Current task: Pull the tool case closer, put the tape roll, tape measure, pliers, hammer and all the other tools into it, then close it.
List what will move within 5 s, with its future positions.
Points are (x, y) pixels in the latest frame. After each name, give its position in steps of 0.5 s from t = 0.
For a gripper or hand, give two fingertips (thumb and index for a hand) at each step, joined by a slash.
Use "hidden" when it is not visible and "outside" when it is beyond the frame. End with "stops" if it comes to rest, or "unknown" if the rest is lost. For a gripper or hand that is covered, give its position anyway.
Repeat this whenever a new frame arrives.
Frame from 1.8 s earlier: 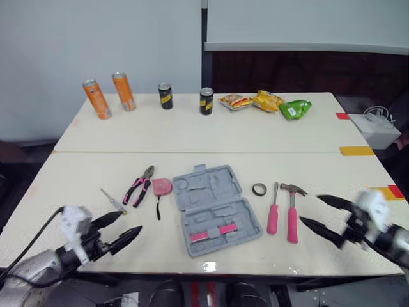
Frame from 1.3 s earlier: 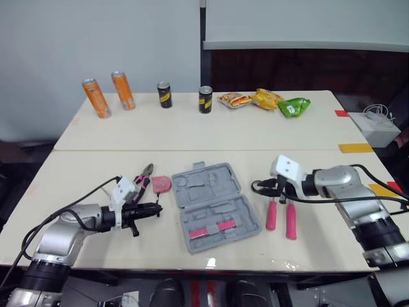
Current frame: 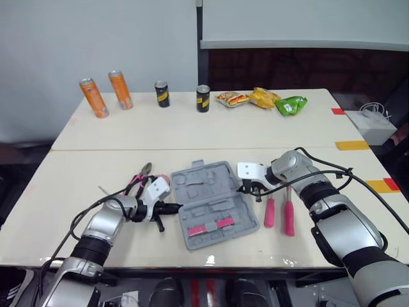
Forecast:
grey tool case: (213, 205) (214, 208) (216, 215) (218, 223) (220, 230) (221, 236) (222, 238) (222, 240) (221, 243) stops
pink-handled screwdriver: (270, 203) (271, 203) (272, 204) (274, 205) (275, 205) (275, 205) (274, 206) (276, 207) (275, 209) stops
left gripper: (181, 205)/(183, 206) (183, 204)/(184, 206) (184, 209)/(185, 211) (186, 217)/(186, 218) (187, 223)/(188, 224) (187, 229)/(188, 231) (179, 227)/(181, 230) (137, 212)/(144, 220) (91, 226)/(110, 238) (100, 205)/(117, 222) (109, 183)/(124, 206)
right gripper: (238, 189)/(236, 191) (242, 198)/(240, 199) (245, 207)/(244, 209) (248, 216)/(247, 218) (252, 224)/(250, 225) (253, 229)/(252, 231) (261, 229)/(259, 232) (297, 221)/(293, 230) (356, 241)/(337, 262) (318, 212)/(305, 238) (281, 182)/(272, 214)

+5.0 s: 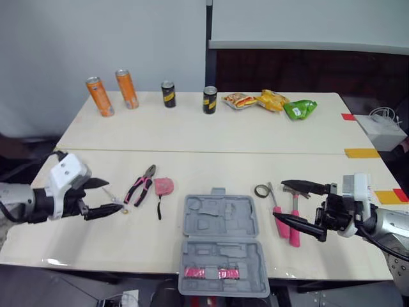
grey tool case: (223, 244) (213, 240) (217, 239) (215, 239) stops
black tape roll: (262, 191) (250, 186) (254, 187) (253, 186) (252, 184) (243, 180) (203, 188) (193, 195) (183, 202) stops
pink tape measure: (164, 186) (153, 187) (157, 185) (155, 185) (154, 185) stops
pink-handled screwdriver: (277, 210) (266, 205) (270, 205) (269, 204) (267, 203) (266, 203) (266, 203) hidden hidden hidden hidden
left gripper: (109, 183)/(124, 206) (147, 182)/(151, 212) (141, 190)/(147, 221) (144, 187)/(150, 218) (146, 185)/(153, 216) (140, 189)/(149, 219) (117, 201)/(130, 225) (106, 209)/(118, 233) (95, 217)/(107, 241) (94, 218)/(106, 242) (98, 216)/(110, 239)
right gripper: (281, 182)/(272, 214) (265, 162)/(260, 189) (254, 180)/(255, 192) (252, 181)/(253, 192) (249, 180)/(252, 190) (241, 176)/(243, 186) (200, 184)/(203, 193) (190, 191)/(193, 201) (180, 198)/(183, 209) (174, 194)/(177, 209) (168, 188)/(169, 204)

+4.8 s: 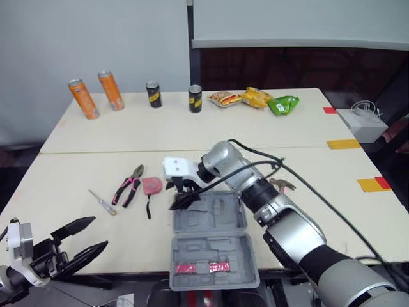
pink-handled screwdriver: hidden hidden (264, 203) (264, 204) (266, 204) (267, 206) (268, 208) stops
left gripper: (96, 217)/(108, 241) (101, 213)/(114, 237) (104, 210)/(116, 233) (107, 209)/(121, 233) (113, 205)/(130, 222) (100, 219)/(118, 233) (86, 232)/(106, 243) (91, 221)/(111, 233) (105, 201)/(126, 212) (120, 202)/(146, 205) (142, 200)/(158, 199)
right gripper: (166, 189)/(169, 209) (171, 187)/(169, 195) (175, 197)/(174, 203) (176, 198)/(175, 203) (178, 180)/(175, 189) (245, 204)/(236, 218) (312, 228)/(297, 247) (318, 220)/(302, 240) (285, 185)/(273, 211) (267, 181)/(261, 212) (265, 183)/(260, 217)

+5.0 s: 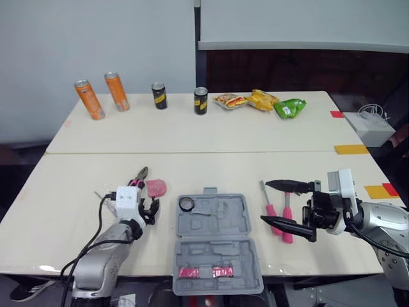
pink tape measure: (157, 188) (157, 188) (157, 190) (152, 205) (146, 219) (144, 225) (144, 225) (145, 224) (146, 223) (146, 222) (165, 198)
left gripper: (142, 200)/(158, 199) (147, 200)/(156, 199) (149, 203)/(153, 203) (136, 220)/(147, 223) (124, 237)/(140, 243) (120, 228)/(132, 244) (126, 209)/(128, 236) (140, 211)/(140, 236) (144, 211)/(144, 234) (147, 212)/(147, 234) (166, 186)/(166, 212)
right gripper: (265, 183)/(260, 217) (267, 184)/(262, 218) (269, 187)/(263, 220) (268, 192)/(264, 227) (266, 197)/(265, 233) (262, 204)/(262, 244) (258, 212)/(259, 255) (258, 213)/(257, 257) (257, 213)/(256, 257) (257, 211)/(254, 255) (236, 195)/(225, 218)

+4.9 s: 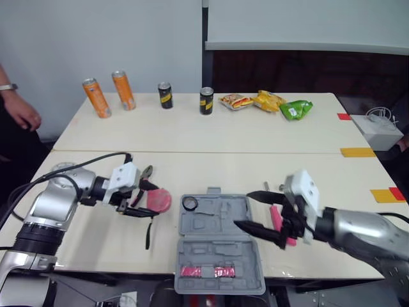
pink tape measure: (158, 200) (191, 190) (204, 197) (218, 203) (256, 229) (280, 246) (275, 249) (275, 251) stops
left gripper: (159, 188)/(160, 213) (192, 178)/(192, 206) (201, 182)/(199, 214) (209, 185)/(207, 221) (188, 205)/(185, 242) (175, 216)/(172, 255) (175, 218)/(171, 258) (171, 221)/(166, 261) (165, 219)/(162, 258) (157, 215)/(155, 254) (154, 218)/(150, 256)
right gripper: (246, 194)/(233, 221) (194, 198)/(190, 205) (204, 202)/(200, 207) (213, 205)/(210, 209) (251, 232)/(248, 234) (275, 249)/(272, 251) (270, 251)/(267, 254) (273, 253)/(270, 256) (285, 243)/(281, 255) (290, 231)/(288, 259) (279, 233)/(281, 266)
person's hand: (26, 128)/(32, 130) (33, 114)/(38, 118) (32, 116)/(37, 121) (31, 118)/(36, 123) (32, 117)/(37, 122) (33, 117)/(37, 122) (33, 118)/(37, 123) (17, 144)/(19, 150) (1, 168)/(2, 174) outside outside

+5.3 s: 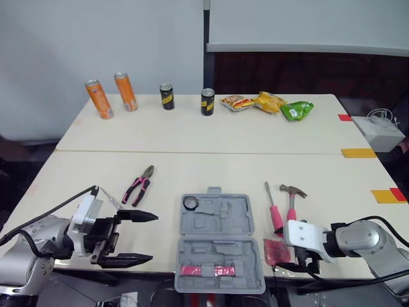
black tape roll: (190, 203) (190, 203) (190, 203) (185, 203) (182, 203) (182, 203) (181, 203) (180, 202) (180, 202) (181, 203) (181, 205)
pink tape measure: (277, 253) (277, 253) (275, 251) (260, 211) (235, 202) (229, 202) (227, 201) (226, 200) (226, 200) (226, 202) (226, 205)
pink-handled screwdriver: (275, 210) (275, 210) (273, 209) (268, 207) (265, 205) (265, 205) (265, 205) (265, 205) (265, 205) (265, 207) (265, 210)
left gripper: (158, 218)/(153, 257) (158, 219)/(153, 258) (155, 218)/(151, 256) (149, 208)/(150, 243) (142, 200)/(146, 231) (141, 202)/(146, 233) (141, 203)/(147, 234) (142, 203)/(147, 234) (141, 203)/(147, 235) (140, 203)/(147, 233) (140, 201)/(148, 230)
right gripper: (274, 232)/(276, 264) (272, 237)/(275, 269) (270, 239)/(272, 265) (254, 199)/(257, 223) (230, 193)/(234, 212) (223, 194)/(227, 211) (221, 190)/(222, 207) (219, 186)/(217, 202) (220, 188)/(217, 200) (223, 194)/(220, 202) (227, 199)/(222, 206)

